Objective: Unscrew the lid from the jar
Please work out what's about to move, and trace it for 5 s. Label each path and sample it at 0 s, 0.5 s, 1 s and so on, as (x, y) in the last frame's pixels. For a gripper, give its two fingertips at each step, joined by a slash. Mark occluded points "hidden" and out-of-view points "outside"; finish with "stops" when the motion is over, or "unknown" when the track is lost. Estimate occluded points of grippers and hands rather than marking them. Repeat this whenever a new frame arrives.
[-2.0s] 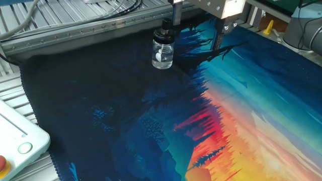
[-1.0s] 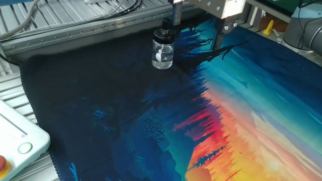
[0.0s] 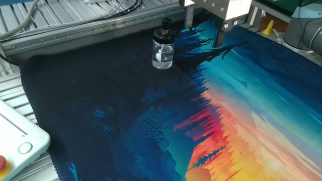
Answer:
gripper: (201, 35)/(199, 34) (202, 35)/(199, 33) (202, 35)/(200, 33) (202, 35)/(200, 33) (202, 35)/(200, 33) (202, 35)/(200, 33) (199, 34)/(196, 33) (193, 31)/(191, 29) (190, 28)/(188, 27) (182, 26)/(180, 25) (174, 13)/(172, 12)

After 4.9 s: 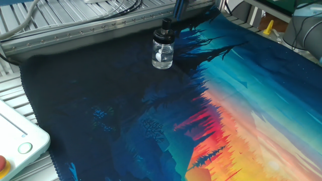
gripper: (176, 18)/(174, 17) (175, 10)/(173, 9) (172, 6)/(169, 5) (176, 9)/(174, 8) (185, 12)/(183, 11) (184, 11)/(182, 11) (187, 8)/(185, 7) (197, 3)/(195, 3) (201, 5)/(199, 5) (205, 8)/(203, 7) (206, 7)/(204, 7)

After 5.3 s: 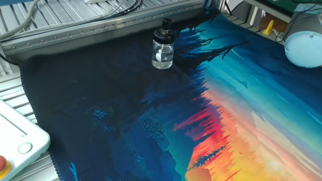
gripper: (203, 5)/(200, 5) (196, 2)/(194, 1) (190, 3)/(188, 2) outside outside (166, 1)/outside (166, 8)/(156, 2) (163, 17)/(152, 10) (162, 21)/(151, 14) (161, 20)/(156, 17) (162, 20)/(156, 17)

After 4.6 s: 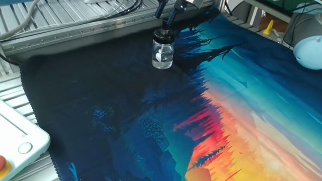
gripper: (161, 20)/(156, 17) (163, 21)/(157, 18) (164, 21)/(158, 18) (163, 22)/(157, 19) (163, 23)/(157, 20) (166, 25)/(160, 22) (167, 23)/(160, 21) (166, 22)/(158, 19) (172, 22)/(165, 20) stops

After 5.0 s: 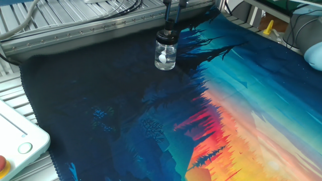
gripper: (174, 21)/(166, 20) (175, 20)/(167, 19) (177, 18)/(169, 15) (180, 16)/(172, 13) (184, 16)/(175, 15) (174, 10)/(166, 9) (167, 16)/(151, 13) (171, 13)/(155, 11) (176, 16)/(160, 16) (175, 20)/(159, 20) (173, 23)/(157, 23)

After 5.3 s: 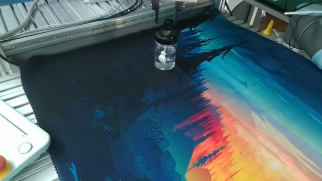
gripper: (173, 24)/(157, 23) (174, 24)/(158, 23) (170, 25)/(163, 24) (171, 25)/(163, 24) (168, 25)/(165, 25) (167, 24)/(165, 24) (168, 26)/(165, 26) (168, 25)/(166, 25) (169, 28)/(167, 28) (169, 27)/(167, 28) (171, 30)/(169, 31)

